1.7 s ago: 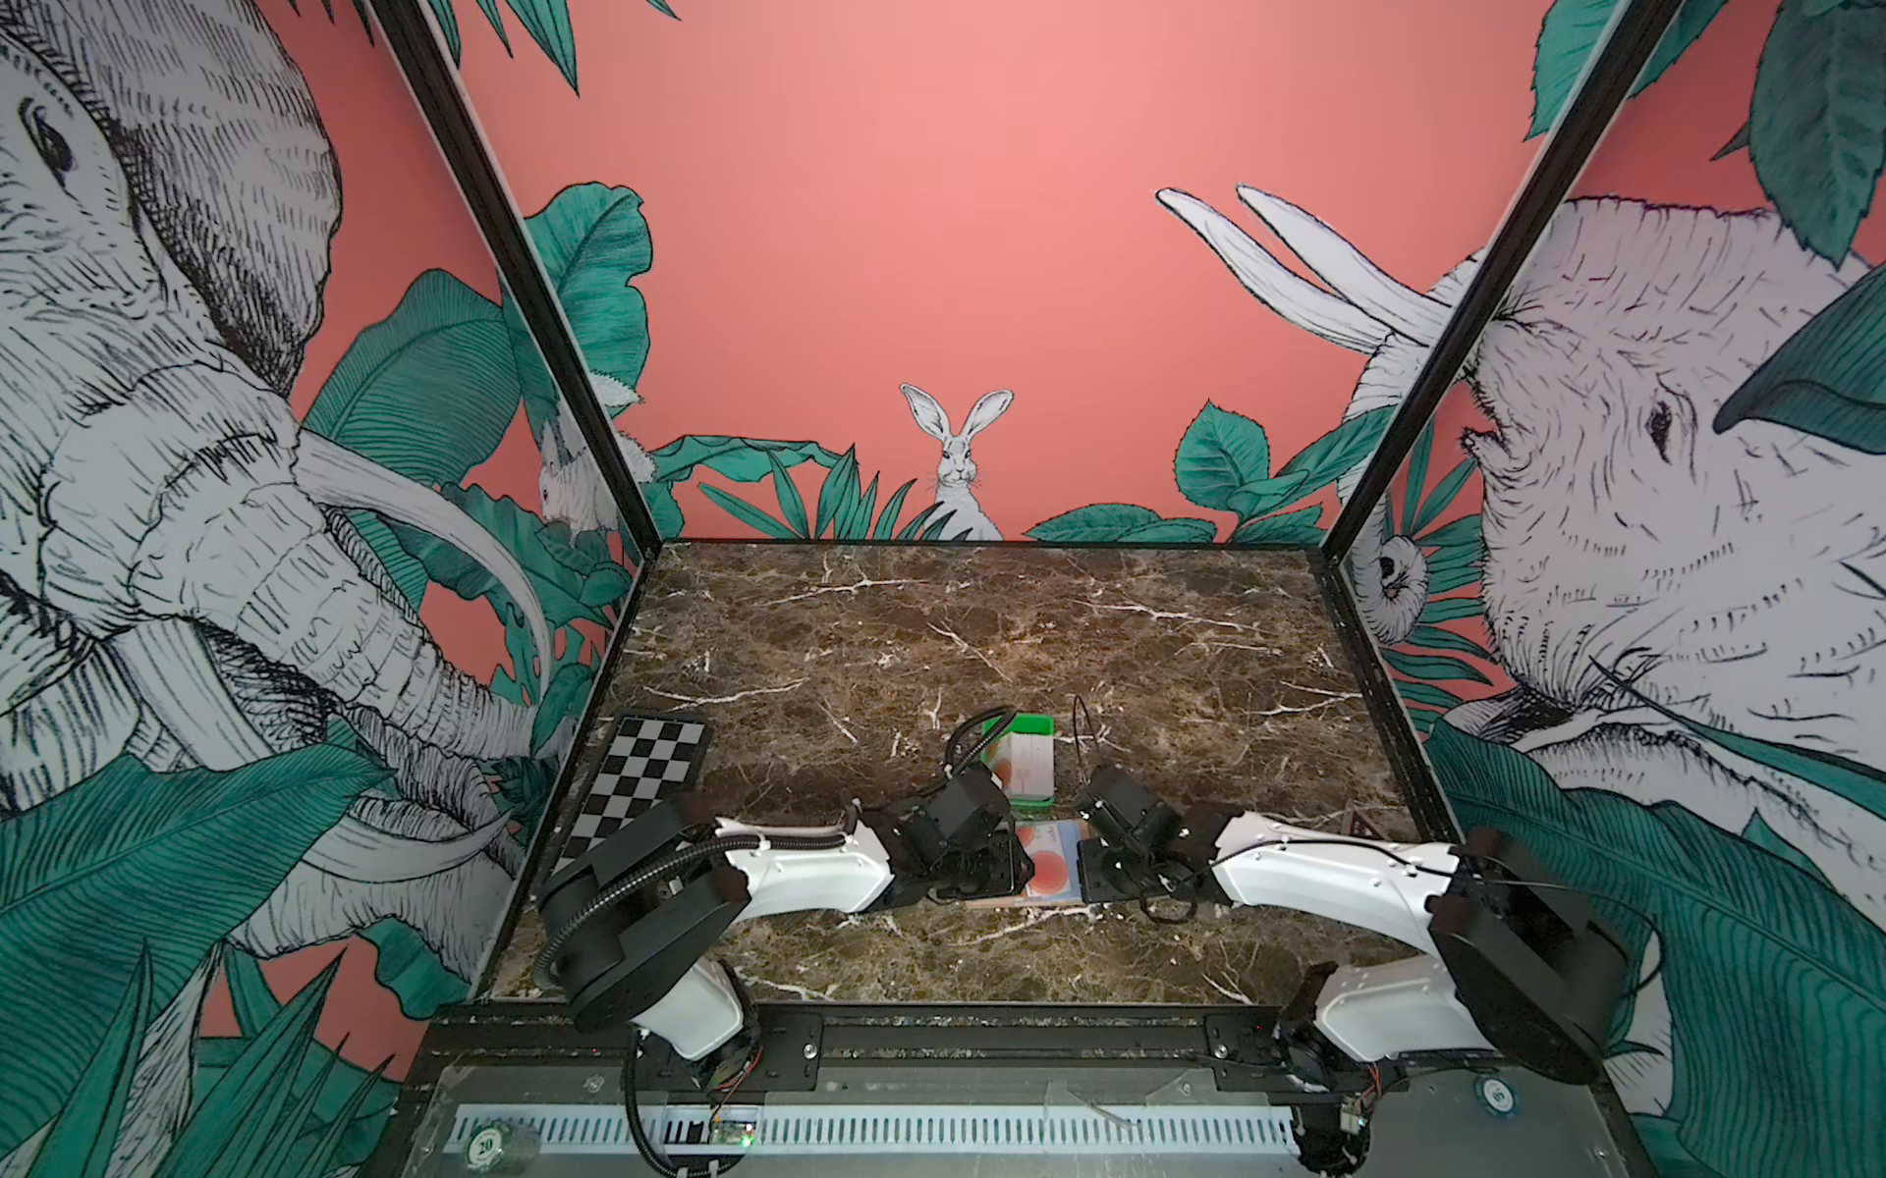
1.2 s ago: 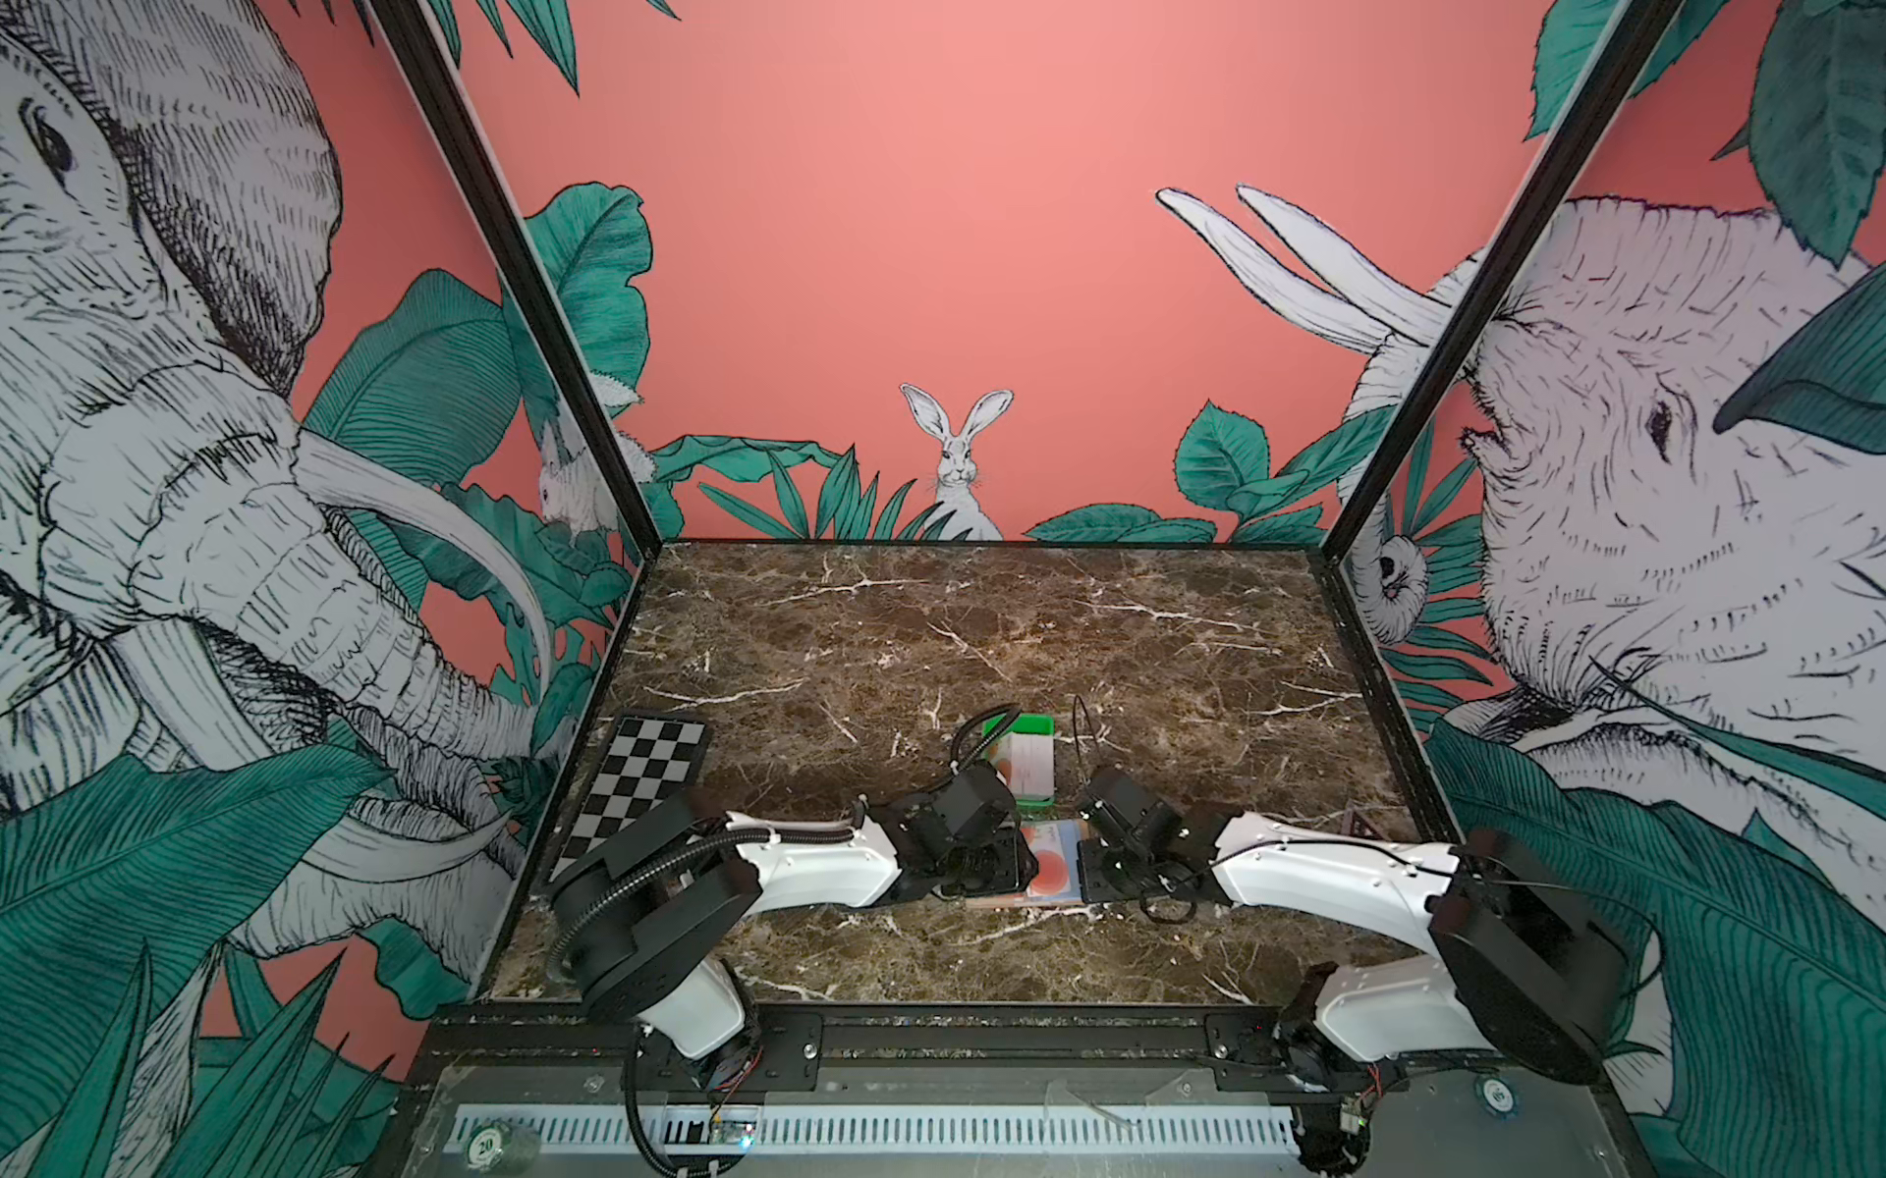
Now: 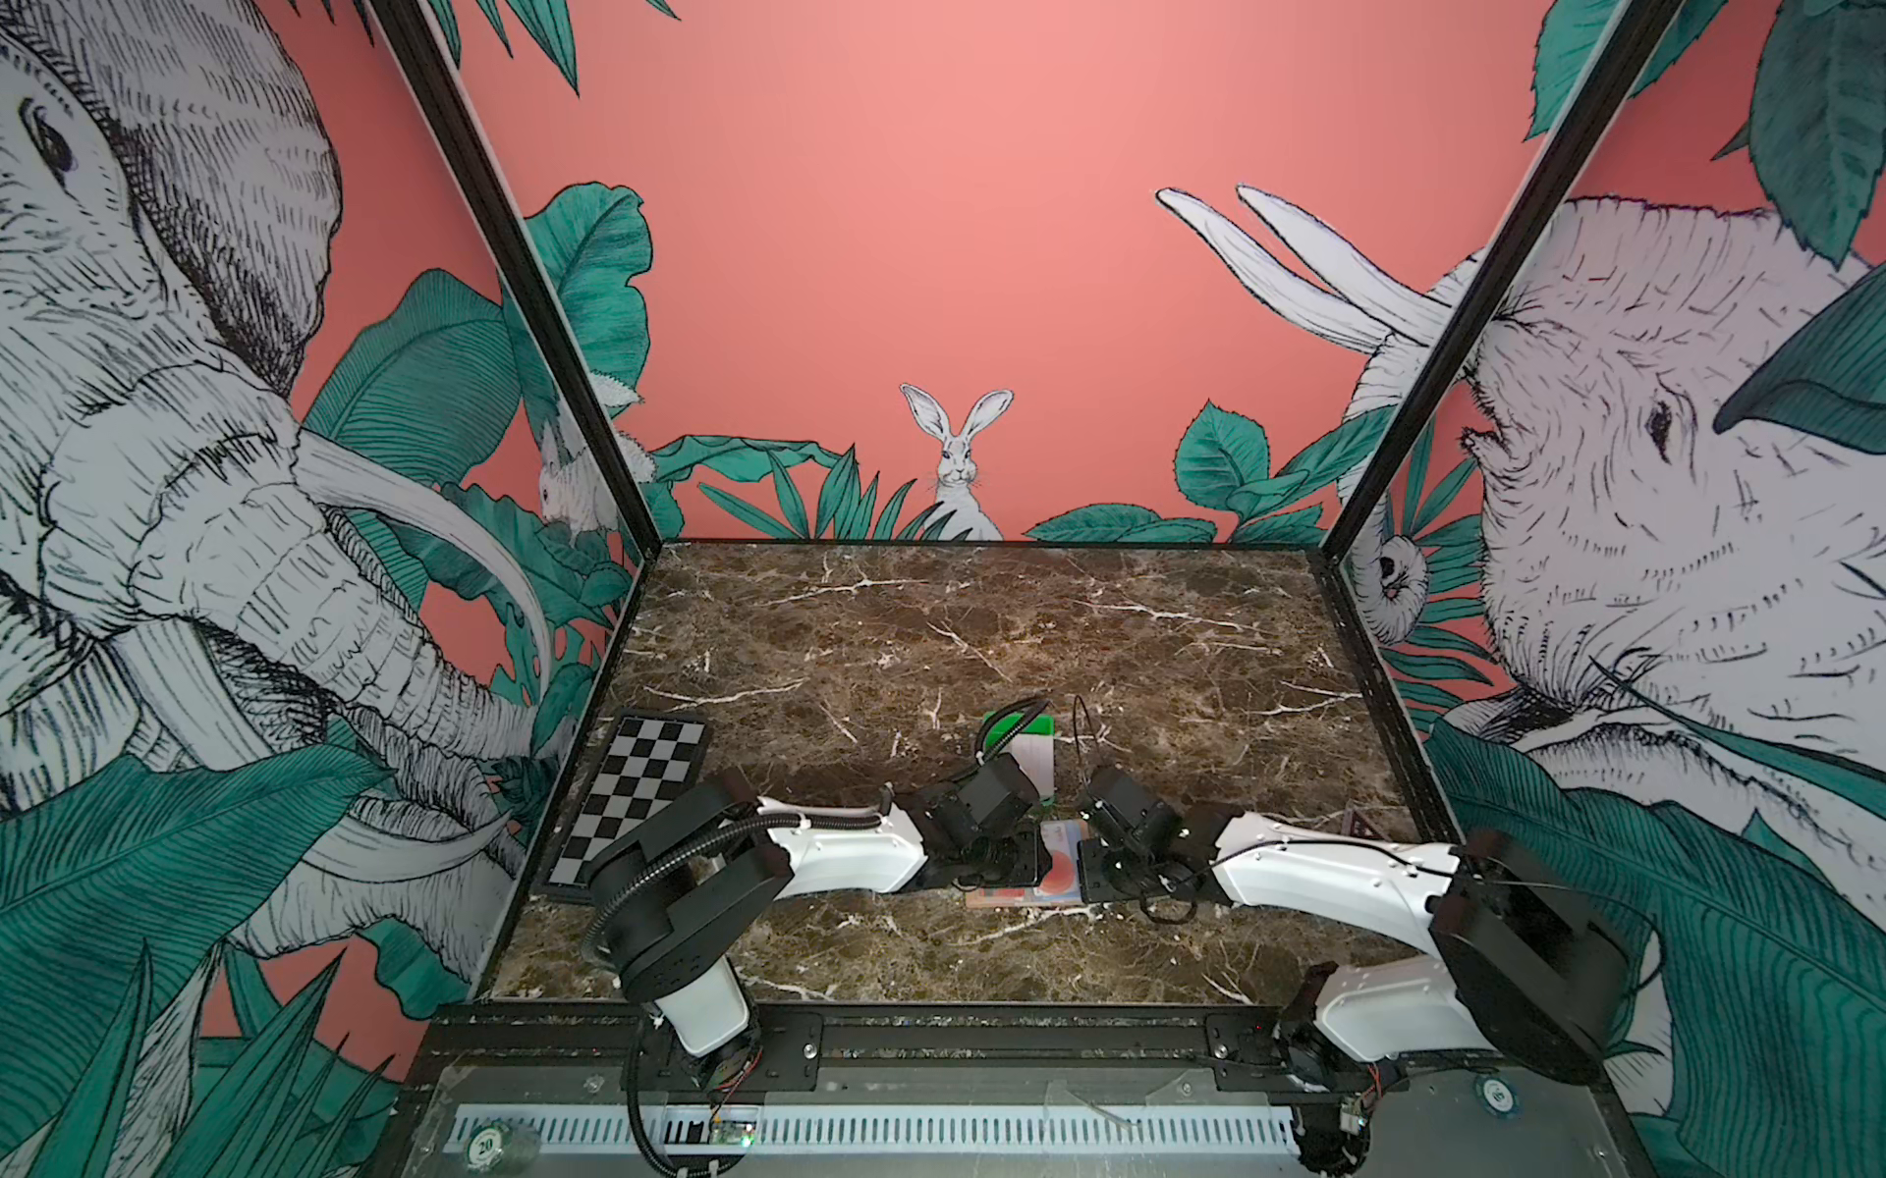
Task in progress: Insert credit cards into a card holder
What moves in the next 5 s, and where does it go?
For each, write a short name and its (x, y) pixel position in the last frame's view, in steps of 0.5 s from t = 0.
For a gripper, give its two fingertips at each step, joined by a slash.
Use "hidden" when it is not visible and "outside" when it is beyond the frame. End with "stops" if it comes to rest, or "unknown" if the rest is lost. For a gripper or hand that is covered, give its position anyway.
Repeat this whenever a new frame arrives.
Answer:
right gripper: (1081, 851)/(1084, 881) (1079, 851)/(1082, 881) (1079, 851)/(1081, 881) (1080, 851)/(1083, 881) (1083, 851)/(1085, 881) (1085, 852)/(1085, 880) (1074, 856)/(1075, 876) (1068, 860)/(1071, 875) (1065, 858)/(1068, 873) (1053, 854)/(1056, 869) (1041, 851)/(1044, 865)

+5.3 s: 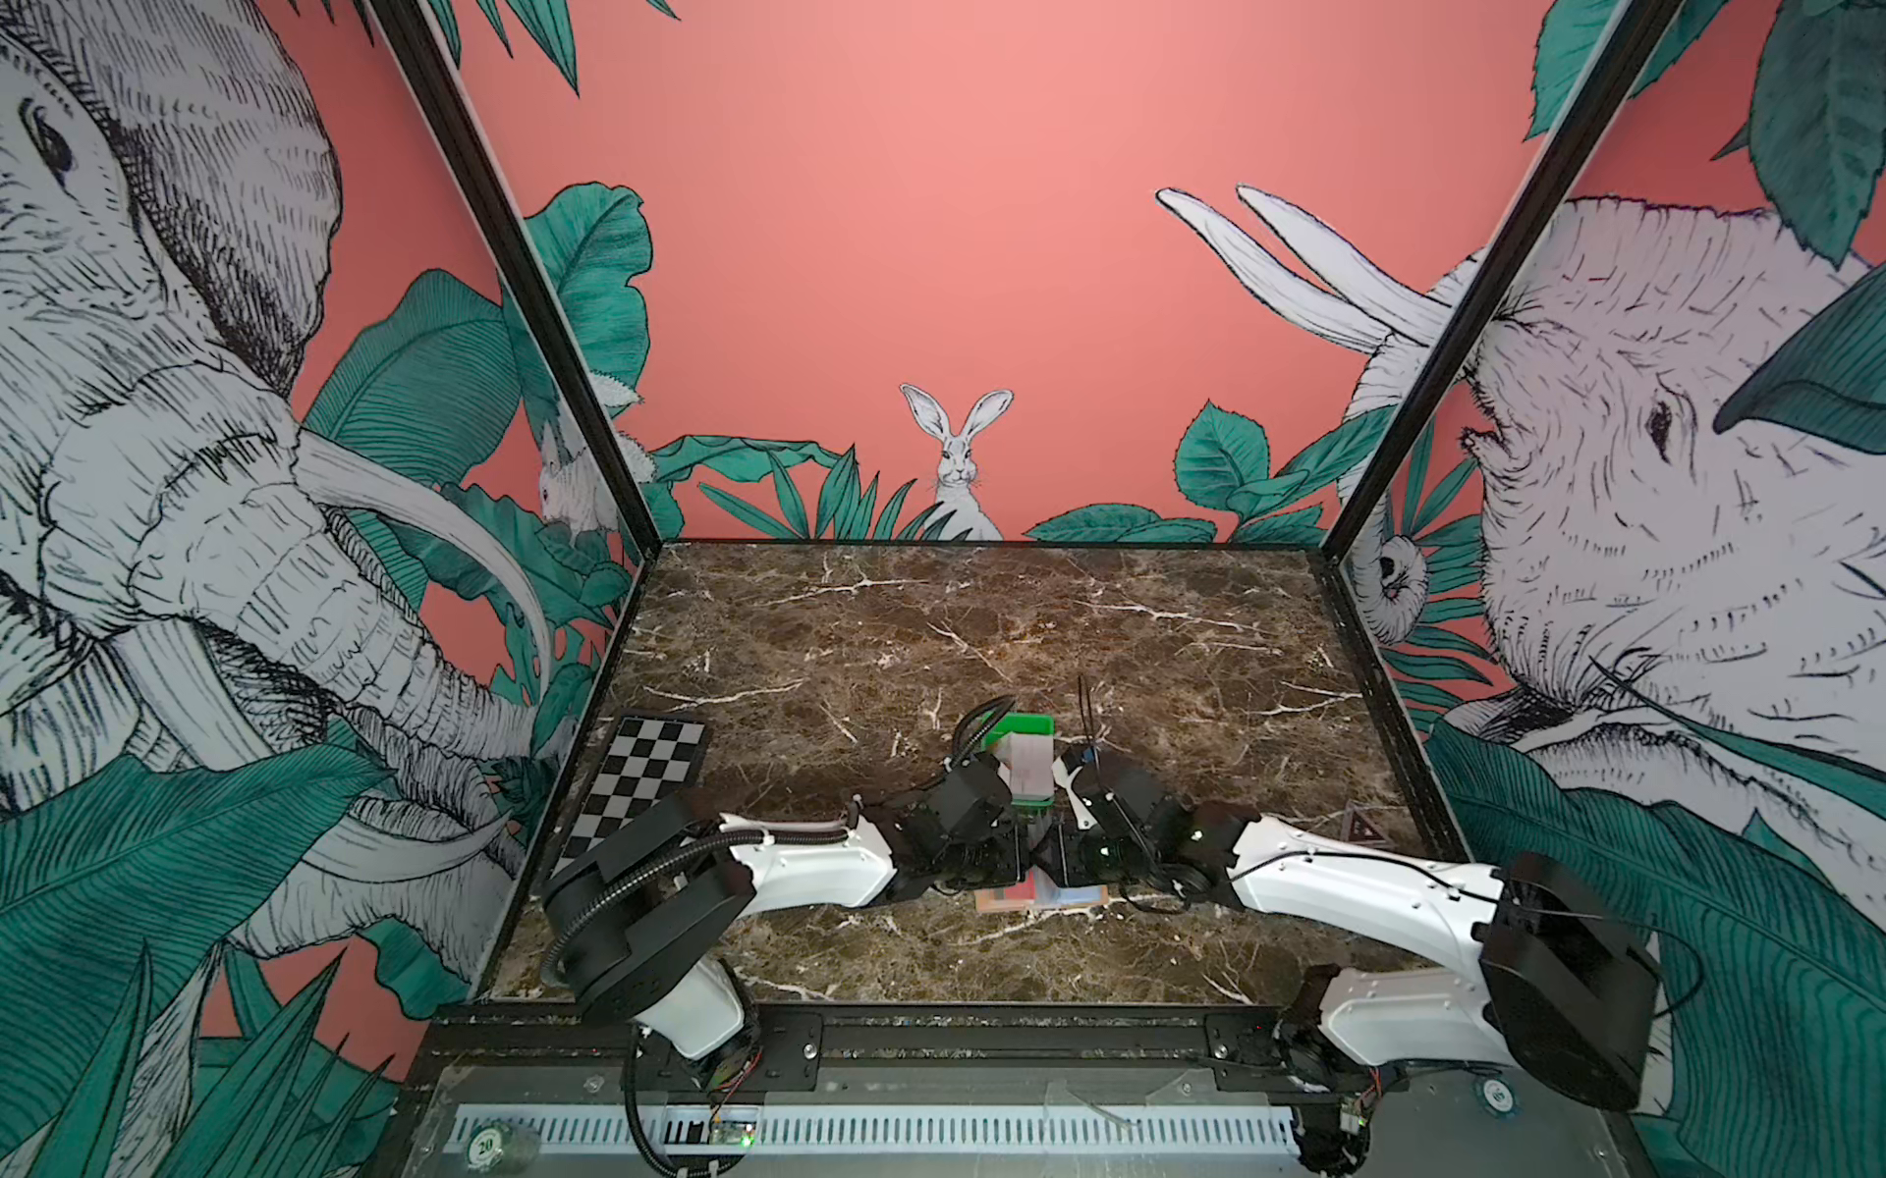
left gripper: (1025, 854)/(1023, 872) (1008, 853)/(1006, 869) (991, 852)/(989, 867) (981, 839)/(978, 854) (981, 810)/(978, 825) (981, 780)/(978, 795) (985, 760)/(982, 776) (995, 755)/(992, 772) stops
right gripper: (1034, 848)/(1037, 863) (1046, 850)/(1049, 865) (1057, 853)/(1060, 867) (1058, 840)/(1060, 855) (1042, 803)/(1043, 822) (1026, 767)/(1027, 789) (1017, 745)/(1017, 769) stops

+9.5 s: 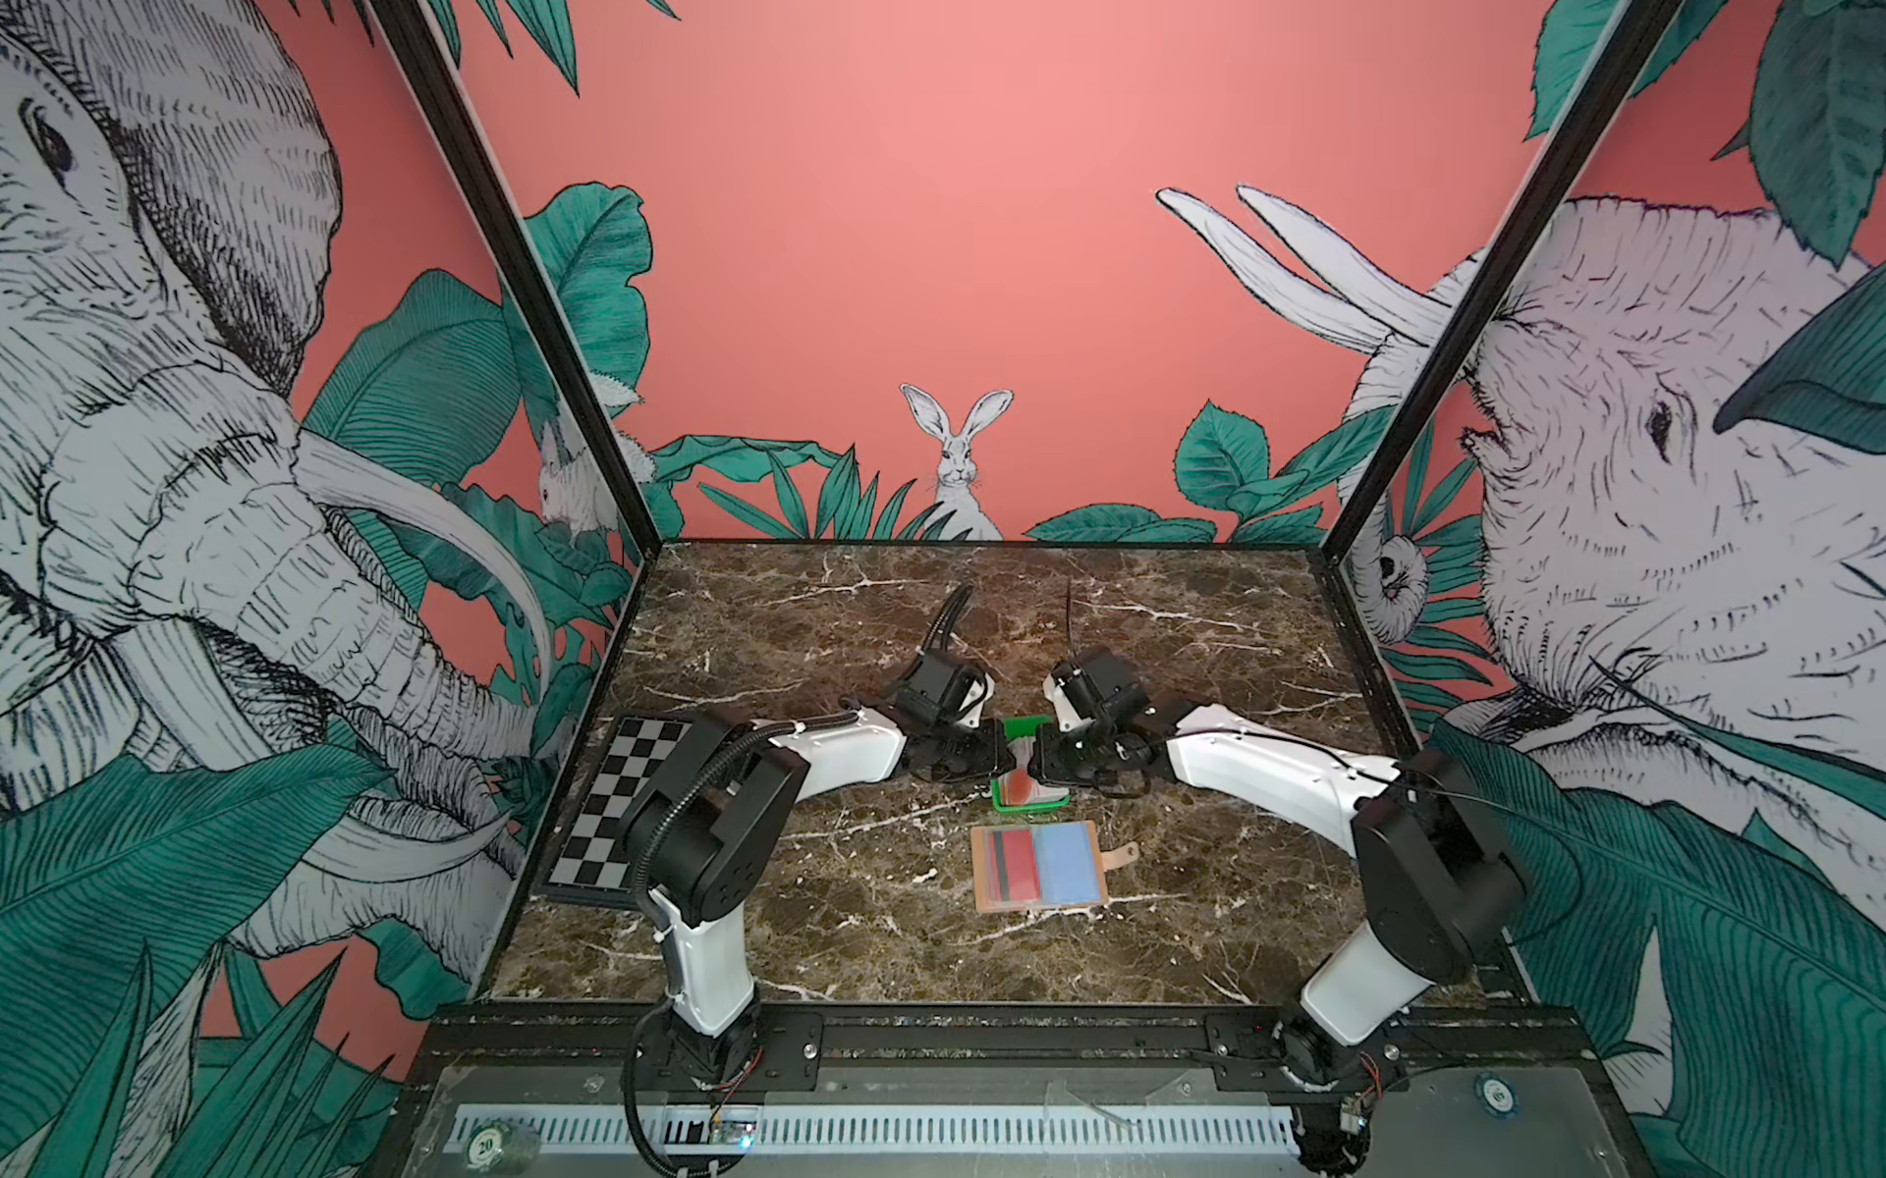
left gripper: (1014, 757)/(1011, 769) (1014, 757)/(1011, 769) (1014, 757)/(1011, 769) (1007, 752)/(1004, 764) (1015, 797)/(1012, 807) (1028, 854)/(1025, 863) (1037, 848)/(1037, 857) (1043, 848)/(1043, 854) (1024, 828)/(1023, 835) (1006, 796)/(1003, 805) (1008, 786)/(1005, 796)
right gripper: (1028, 763)/(1031, 777) (1025, 763)/(1028, 777) (1042, 751)/(1045, 770) (1067, 765)/(1070, 783) (1082, 808)/(1083, 823) (1093, 857)/(1093, 869) (1087, 854)/(1087, 863) (1081, 848)/(1081, 857) (1064, 821)/(1066, 831) (1033, 776)/(1036, 790) (1016, 768)/(1019, 786)

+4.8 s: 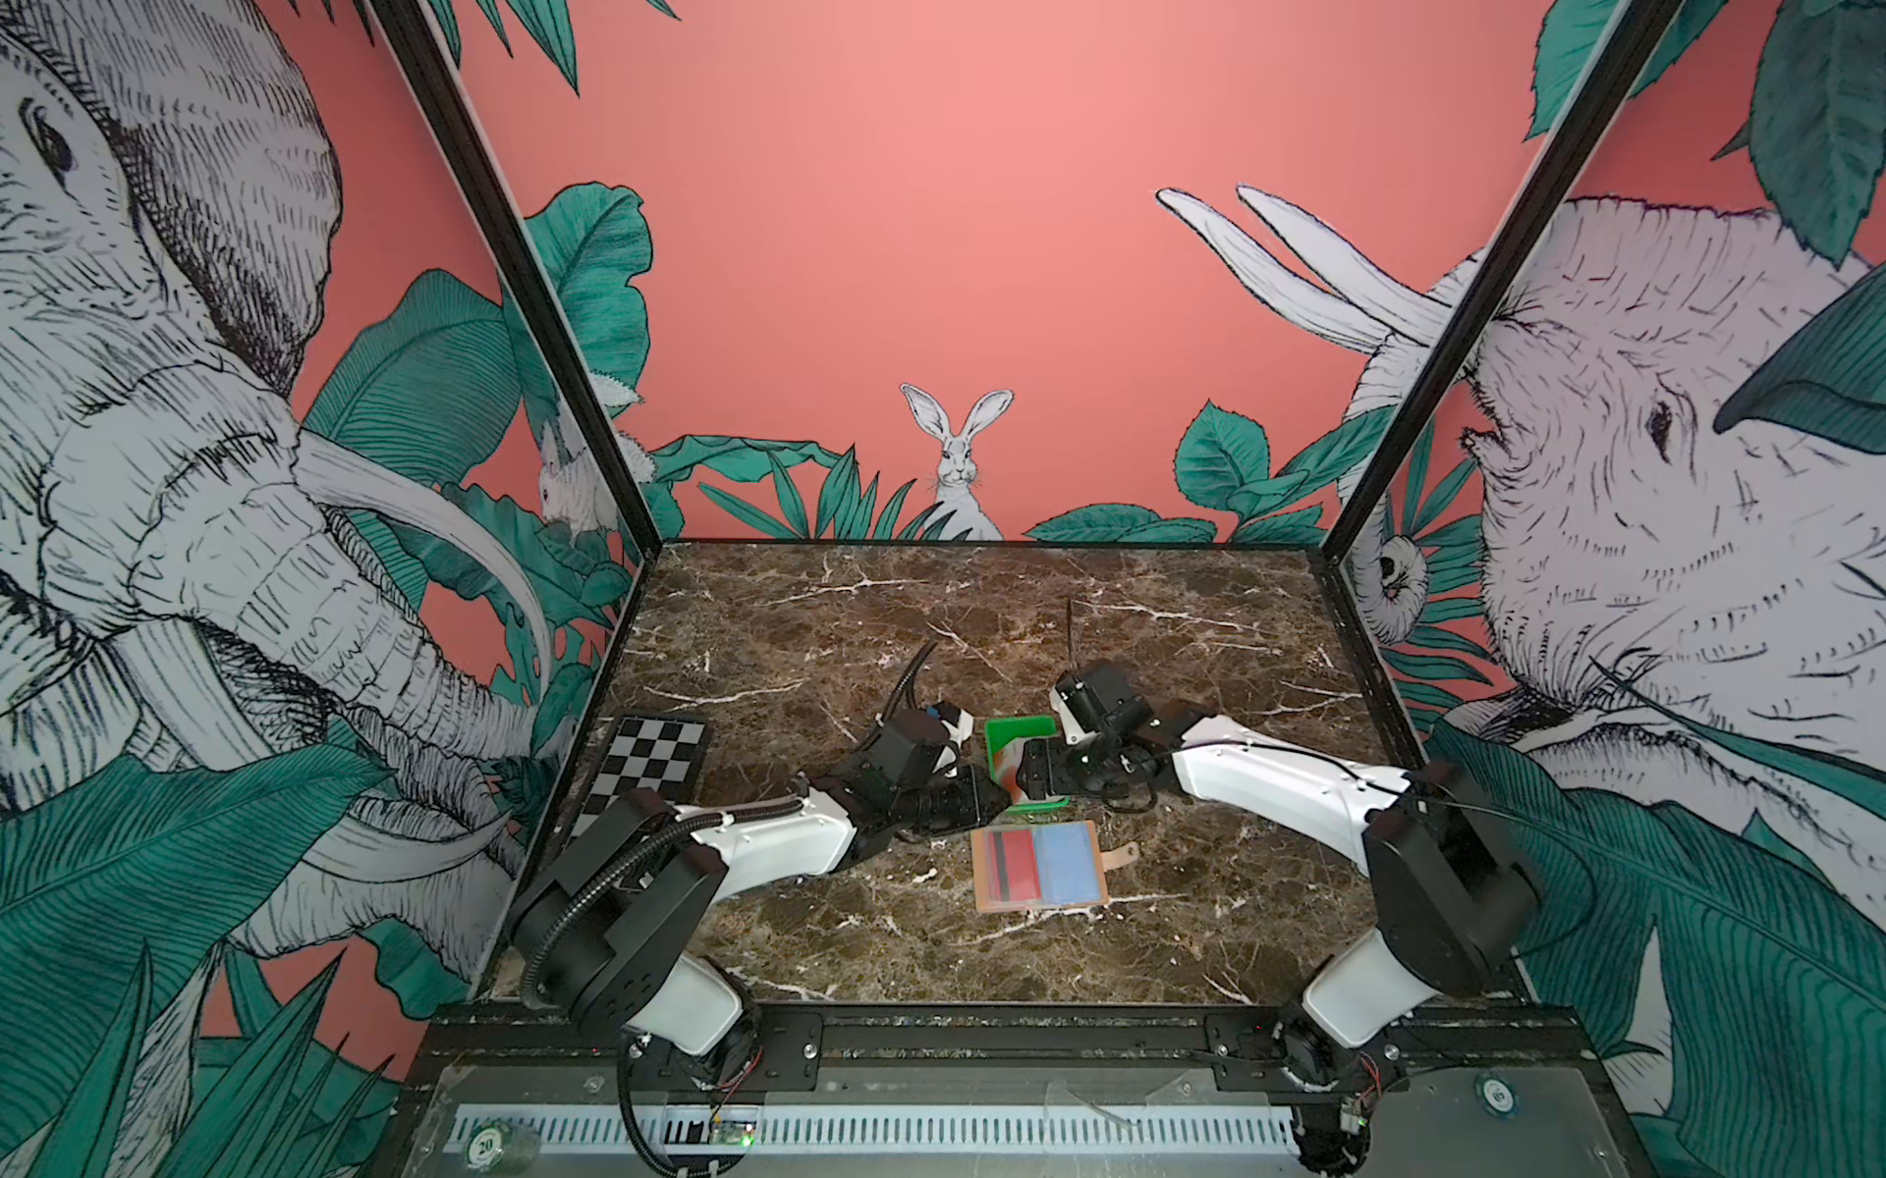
white card with red circles: (1028, 772) (1028, 772) (1028, 772) (1028, 772) (1028, 772) (1025, 772) (1028, 775) (1043, 789) (1056, 810) (1067, 839) (1065, 841)
left gripper: (1008, 792)/(1005, 801) (1008, 777)/(1005, 789) (1010, 775)/(1007, 786) (1015, 772)/(1012, 784) (1017, 772)/(1014, 783) (1017, 772)/(1014, 783) (1015, 775)/(1012, 787) (1005, 793)/(1002, 803) (1008, 817)/(1006, 825) (1031, 851)/(1031, 857) (1039, 846)/(1039, 851)
right gripper: (1017, 769)/(1020, 786) (1014, 766)/(1017, 786) (1018, 766)/(1021, 786) (1024, 766)/(1027, 784) (1030, 767)/(1032, 780) (1023, 772)/(1023, 780) (1027, 776)/(1027, 784) (1048, 795)/(1048, 802) (1066, 820)/(1066, 826) (1079, 854)/(1079, 860) (1077, 854)/(1077, 860)

